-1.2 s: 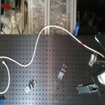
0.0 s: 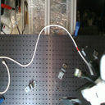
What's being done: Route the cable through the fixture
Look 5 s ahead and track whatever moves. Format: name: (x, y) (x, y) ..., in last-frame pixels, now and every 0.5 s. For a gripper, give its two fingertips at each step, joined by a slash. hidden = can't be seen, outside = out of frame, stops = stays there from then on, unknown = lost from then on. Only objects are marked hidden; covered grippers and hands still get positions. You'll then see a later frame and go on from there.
white cable with red mark: (42, 52) (41, 52) (40, 52) (40, 51) (40, 51) (42, 51) (45, 52) (45, 52) (42, 50) (40, 49) (39, 47)
robot's right gripper: (89, 77)/(90, 77) (79, 79)/(79, 78) (78, 77)/(79, 77) (84, 74)/(85, 73) (88, 71)/(89, 70) (95, 68)/(95, 67) (99, 67)/(99, 65) (98, 66)/(98, 65) (92, 64)/(93, 63) (86, 64)/(87, 63) (84, 64)/(84, 63)

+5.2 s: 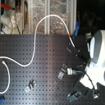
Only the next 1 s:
white cable with red mark: (38, 47) (38, 45) (37, 44)
robot's right gripper: (84, 63)/(84, 62) (83, 59)/(83, 58) (80, 57)/(81, 57)

